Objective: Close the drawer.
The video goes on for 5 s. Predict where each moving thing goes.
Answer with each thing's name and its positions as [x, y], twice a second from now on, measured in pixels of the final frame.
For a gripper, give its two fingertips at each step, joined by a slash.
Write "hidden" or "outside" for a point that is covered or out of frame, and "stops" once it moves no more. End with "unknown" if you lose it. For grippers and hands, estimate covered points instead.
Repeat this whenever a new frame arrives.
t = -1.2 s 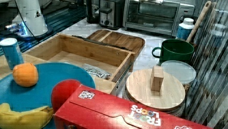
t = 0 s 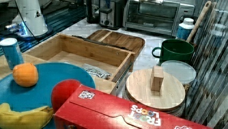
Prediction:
wooden drawer with black handle: [82, 61] [82, 61] [82, 61] [81, 62] [80, 62] [76, 65] [63, 77] [50, 88] [47, 91] stops
black robot gripper: outside outside [114, 30]/[111, 29] [110, 36]/[107, 35] [106, 42]/[104, 41] [100, 48]/[98, 48] [90, 57]/[87, 56] [79, 66]/[77, 65] [77, 67]/[74, 66] stops

